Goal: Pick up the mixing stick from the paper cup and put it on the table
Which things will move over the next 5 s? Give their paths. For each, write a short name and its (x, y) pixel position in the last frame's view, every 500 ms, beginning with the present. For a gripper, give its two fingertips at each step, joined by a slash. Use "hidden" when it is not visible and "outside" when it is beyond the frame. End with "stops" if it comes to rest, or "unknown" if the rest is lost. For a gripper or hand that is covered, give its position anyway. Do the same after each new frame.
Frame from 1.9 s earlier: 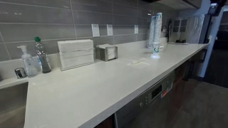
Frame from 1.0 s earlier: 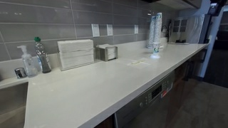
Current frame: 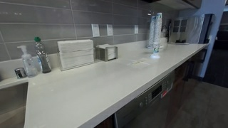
gripper: outside (191, 10)/(180, 6) (188, 15)/(178, 10) (187, 15)/(177, 10) (183, 24)/(173, 19) (177, 32)/(168, 28) (174, 36)/(166, 32) (174, 36)/(165, 32) (172, 39)/(163, 36) (171, 39)/(162, 36) (167, 41)/(162, 38)

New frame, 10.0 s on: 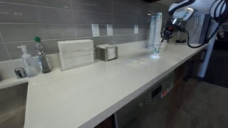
wooden mixing stick: (161, 43) (160, 42) (162, 40) (165, 38) (167, 36) (169, 37) (168, 36) (157, 37) (143, 41) (138, 46) (136, 50)
gripper: (162, 43)/(162, 43) (162, 41)/(161, 41) (163, 36)/(163, 36) (167, 32)/(167, 32) (171, 32)/(170, 32) (172, 34)/(172, 34) (171, 33)/(171, 33) (165, 33)/(165, 33) (149, 38)/(149, 38) (143, 43)/(143, 43) (140, 48)/(140, 47)

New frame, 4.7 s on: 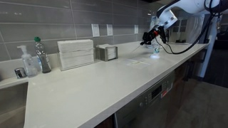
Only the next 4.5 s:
wooden mixing stick: (136, 48) (135, 51) (135, 55) (135, 59) stops
gripper: (141, 46)/(141, 45) (139, 49)/(139, 49) (139, 51)/(139, 51) (141, 53)/(139, 50) (144, 56)/(139, 50) (145, 51)/(140, 45) (153, 40)/(146, 37) (162, 33)/(155, 33) (166, 27)/(160, 26) (166, 23)/(160, 22)

